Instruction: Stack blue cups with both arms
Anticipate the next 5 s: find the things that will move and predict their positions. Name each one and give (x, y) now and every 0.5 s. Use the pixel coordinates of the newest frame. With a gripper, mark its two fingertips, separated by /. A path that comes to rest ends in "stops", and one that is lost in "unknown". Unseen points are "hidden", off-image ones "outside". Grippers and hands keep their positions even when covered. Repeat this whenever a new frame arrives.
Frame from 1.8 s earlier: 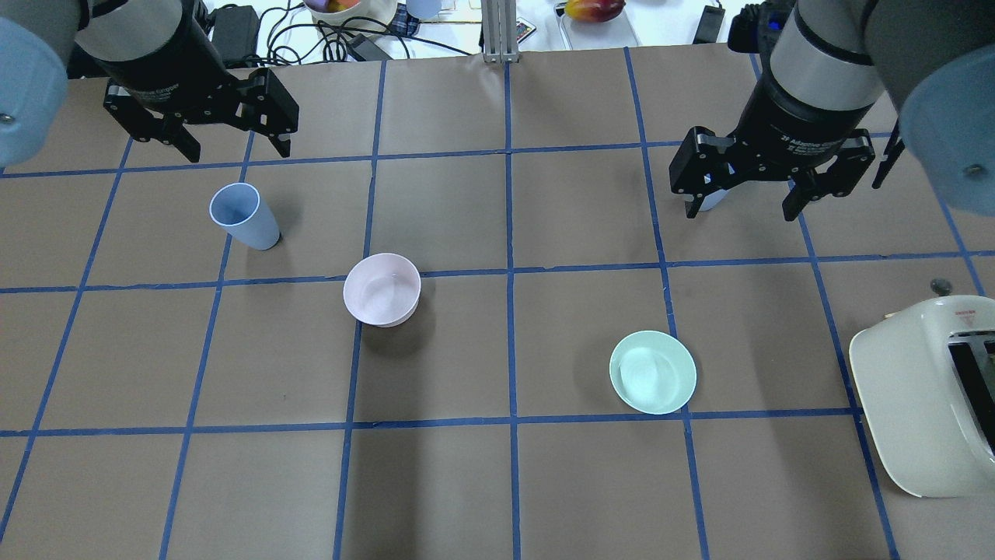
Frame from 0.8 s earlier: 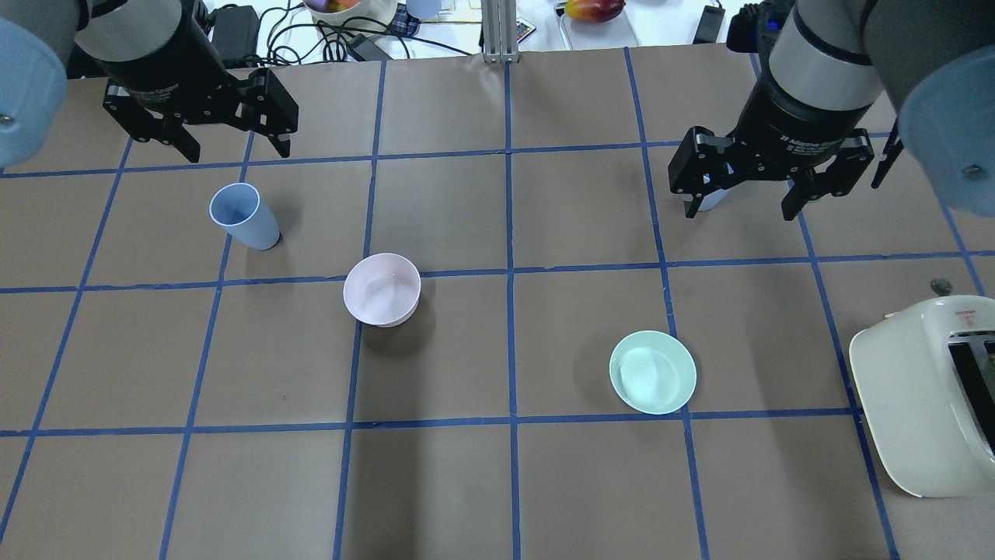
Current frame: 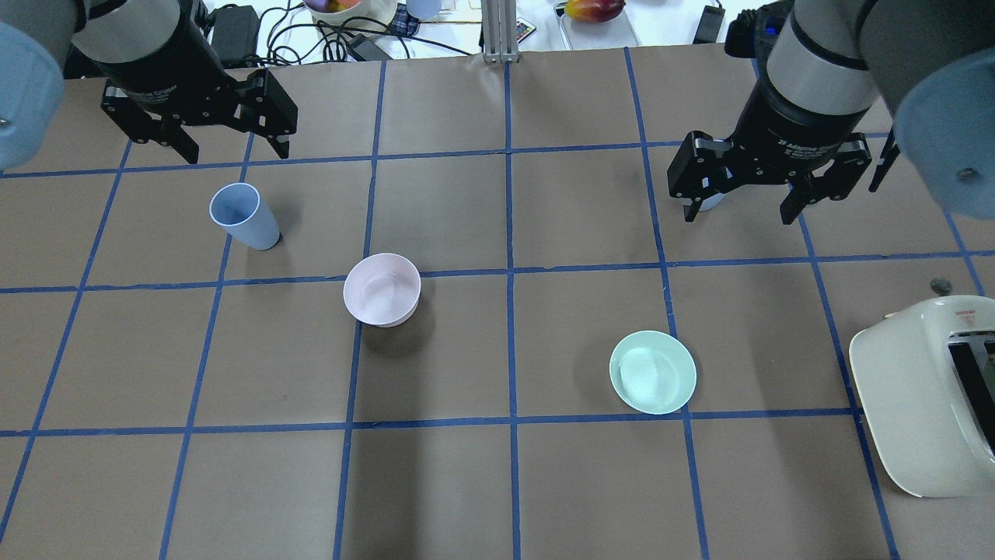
blue cup: (244, 216) (244, 216) (244, 216) (244, 216) (244, 216) (244, 216) (258, 207) (291, 184) (324, 161) (393, 136) (452, 142)
robot's left gripper: (201, 157)/(283, 151) (198, 159)/(280, 153) (223, 160)/(297, 155) (237, 162)/(298, 161) (236, 187)/(292, 187) (244, 210)/(290, 210) (262, 211)/(273, 211) (273, 192)/(276, 192) (336, 153)/(339, 152) (421, 118)/(424, 116) (497, 118)/(500, 117)
robot's right gripper: (690, 213)/(778, 216) (681, 202)/(764, 205) (721, 159)/(791, 158) (723, 151)/(783, 146) (713, 160)/(768, 152) (709, 176)/(759, 168) (729, 177)/(736, 176) (735, 172)/(737, 172) (745, 162)/(747, 161) stops

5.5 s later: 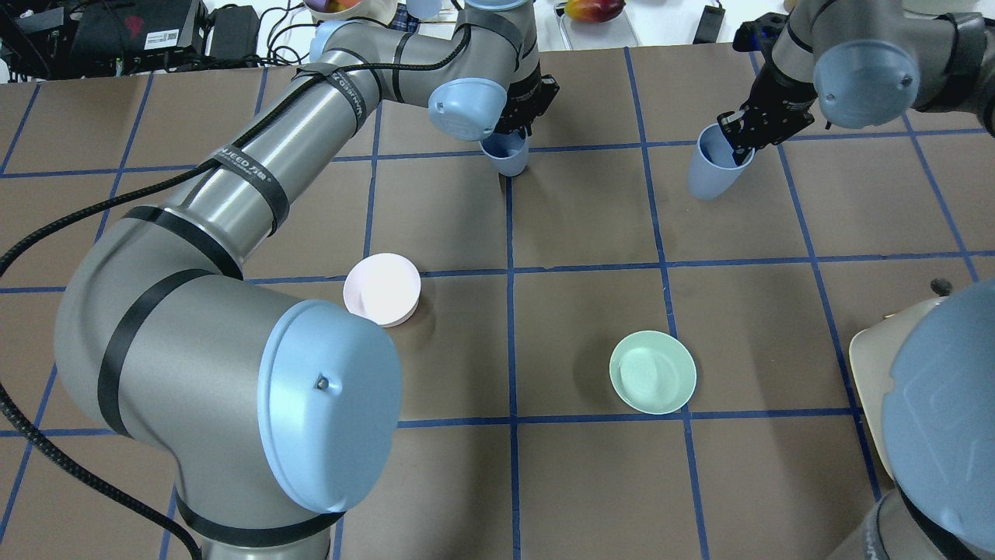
blue cup: (720, 160) (709, 145) (663, 116) (610, 100) (573, 100) (535, 101) (514, 105) (515, 120) stops
robot's left gripper: (522, 130)/(524, 129) (498, 119)/(523, 103) (432, 99)/(486, 75) (339, 100)/(410, 86) (281, 139)/(364, 129) (267, 163)/(346, 155) (260, 134)/(338, 129) stops
robot's right gripper: (739, 159)/(741, 158) (733, 147)/(736, 147) (696, 114)/(699, 115) (613, 97)/(616, 98) (552, 99)/(555, 100) (539, 104)/(541, 105) (538, 110)/(541, 110) (536, 113)/(541, 114) (521, 100)/(561, 112) (540, 85)/(602, 100) (611, 111)/(684, 118)

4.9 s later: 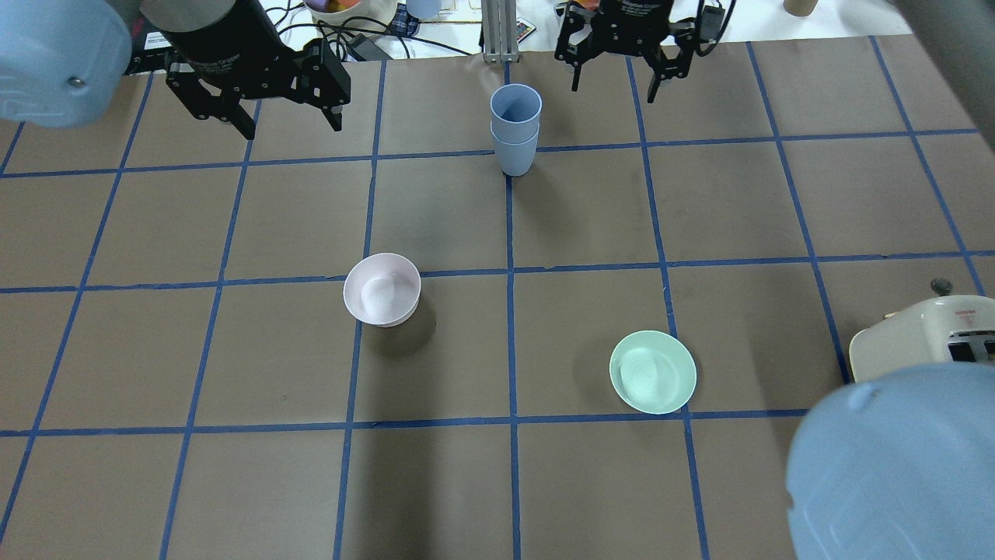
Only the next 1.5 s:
robot's right gripper: (596, 98)/(668, 107) (659, 175)/(739, 174) (668, 207)/(749, 203) (671, 206)/(754, 203)

